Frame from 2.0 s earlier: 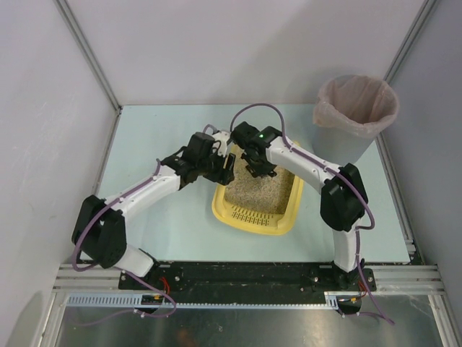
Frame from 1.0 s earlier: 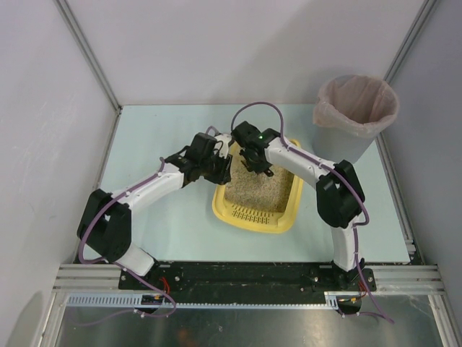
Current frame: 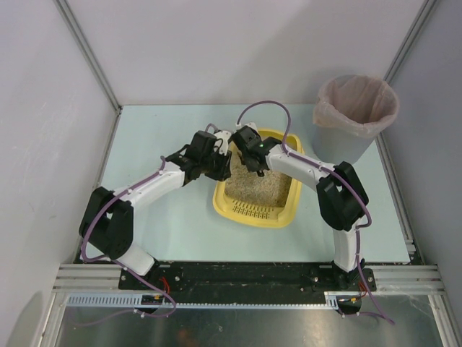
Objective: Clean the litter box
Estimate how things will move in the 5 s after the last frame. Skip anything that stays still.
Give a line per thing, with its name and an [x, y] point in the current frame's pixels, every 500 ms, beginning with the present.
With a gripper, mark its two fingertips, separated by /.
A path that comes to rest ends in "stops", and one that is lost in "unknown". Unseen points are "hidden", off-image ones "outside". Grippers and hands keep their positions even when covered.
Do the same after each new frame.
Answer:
yellow litter box: [258, 178] [258, 177] [259, 174] [260, 170] [261, 165] stops
black slotted litter scoop: [253, 160] [253, 159] [253, 157] [255, 154] [257, 152] [258, 150] [258, 148] [260, 146] [262, 147] [261, 152] [256, 149]
robot's left gripper: [225, 173]/[231, 175] [225, 172]/[231, 175] [225, 169]/[231, 172] [226, 165]/[232, 167] [227, 162]/[233, 163] [227, 160]/[236, 162] [220, 154]/[239, 160] [209, 147]/[231, 153] [205, 149]/[227, 154] stops
robot's right gripper: [256, 166]/[260, 164] [255, 163]/[260, 162] [255, 161]/[259, 160] [255, 158]/[260, 157] [255, 155]/[259, 154] [256, 154]/[260, 153] [256, 152]/[260, 151] [260, 154]/[264, 153] [264, 156]/[268, 156] [265, 161]/[269, 160] [260, 156]/[264, 155]

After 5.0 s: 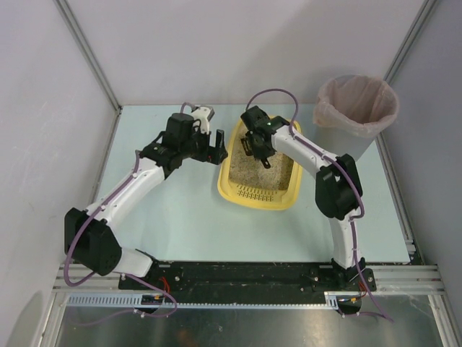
black slotted litter scoop: [256, 149] [256, 150] [261, 158] [266, 157] [269, 151] [291, 129] [330, 98] [363, 87] [368, 94] [368, 95] [370, 105]
robot's right gripper: [261, 158]/[265, 157] [262, 162]/[266, 160] [265, 165]/[269, 164] [276, 167]/[280, 165] [278, 166]/[282, 164] [286, 153]/[291, 151] [326, 113]/[331, 113] [355, 101]/[356, 105] [361, 100]/[358, 104] [363, 103]/[360, 106] [368, 107]/[364, 109]

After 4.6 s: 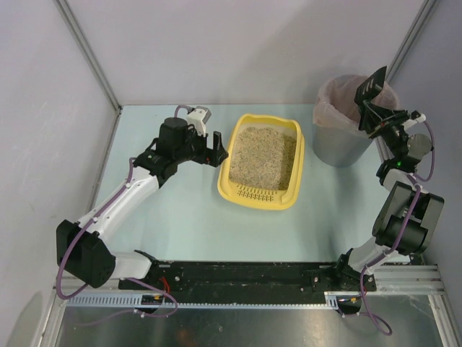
black slotted litter scoop: [369, 95] [370, 108] [375, 103] [359, 86] [301, 108] [267, 153] [267, 156] [268, 157] [269, 156] [271, 155] [273, 156]
robot's left gripper: [207, 147]/[227, 154] [206, 147]/[227, 154] [206, 147]/[227, 154] [205, 145]/[226, 152] [204, 138]/[224, 149] [244, 154]/[254, 182] [259, 158]/[267, 185] [270, 171]/[271, 172] [273, 167]/[273, 167] [273, 167]/[273, 167] [270, 169]/[270, 169]
robot's right gripper: [364, 102]/[361, 105] [366, 116]/[363, 118] [369, 116]/[366, 118] [359, 88]/[358, 91] [300, 123]/[305, 124] [275, 166]/[280, 165] [273, 179]/[277, 176] [277, 173]/[281, 170] [284, 157]/[305, 153] [296, 151]/[315, 153] [288, 163]/[302, 159]

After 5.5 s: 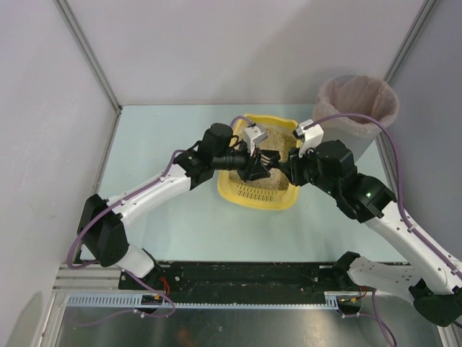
black slotted litter scoop: [274, 160] [269, 157] [263, 153] [259, 150] [256, 150] [256, 152] [255, 153] [255, 152] [257, 150] [264, 147] [271, 145]
robot's left gripper: [269, 172]/[271, 175] [239, 139]/[255, 155] [221, 146]/[237, 155] stops
robot's right gripper: [283, 165]/[287, 163] [286, 156]/[290, 154] [267, 153]/[271, 151] [262, 147]/[266, 147] [258, 147]/[262, 146] [256, 147]/[260, 147] [257, 150]/[260, 150] [256, 158]/[259, 158] [256, 164]/[259, 165] [267, 161]/[270, 162] [272, 162]/[275, 162]

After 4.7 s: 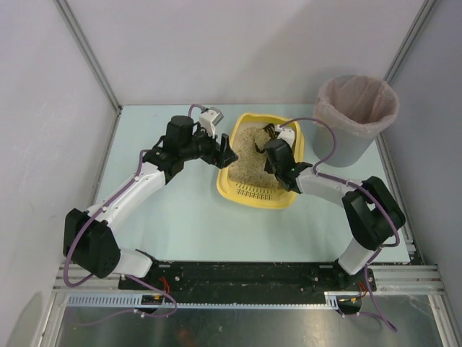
black slotted litter scoop: [269, 145] [274, 145] [266, 152] [278, 149] [263, 147] [258, 147] [257, 146] [257, 146] [258, 146] stops
robot's right gripper: [269, 161]/[273, 162] [274, 160]/[277, 160] [269, 168]/[271, 167] [277, 160]/[279, 160] [262, 158]/[264, 159] [257, 158]/[258, 159] [256, 153]/[257, 154] [255, 149]/[256, 150] [256, 152]/[257, 153] [258, 154]/[259, 155] [264, 154]/[265, 156]

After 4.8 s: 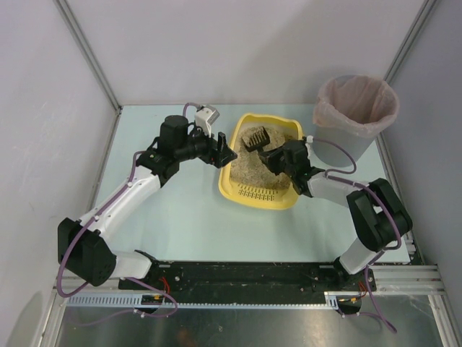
black slotted litter scoop: [259, 145] [265, 147] [270, 149] [275, 147] [282, 144] [296, 125] [313, 103] [354, 97] [387, 99] [363, 102] [345, 112]
robot's right gripper: [260, 154]/[261, 156] [268, 152]/[268, 153] [273, 158]/[274, 159] [285, 159]/[286, 160] [284, 161]/[285, 163] [289, 156]/[289, 157] [311, 126]/[312, 128] [363, 116]/[363, 118] [387, 118]/[389, 120] [367, 117]/[370, 118] [353, 116]/[355, 115]

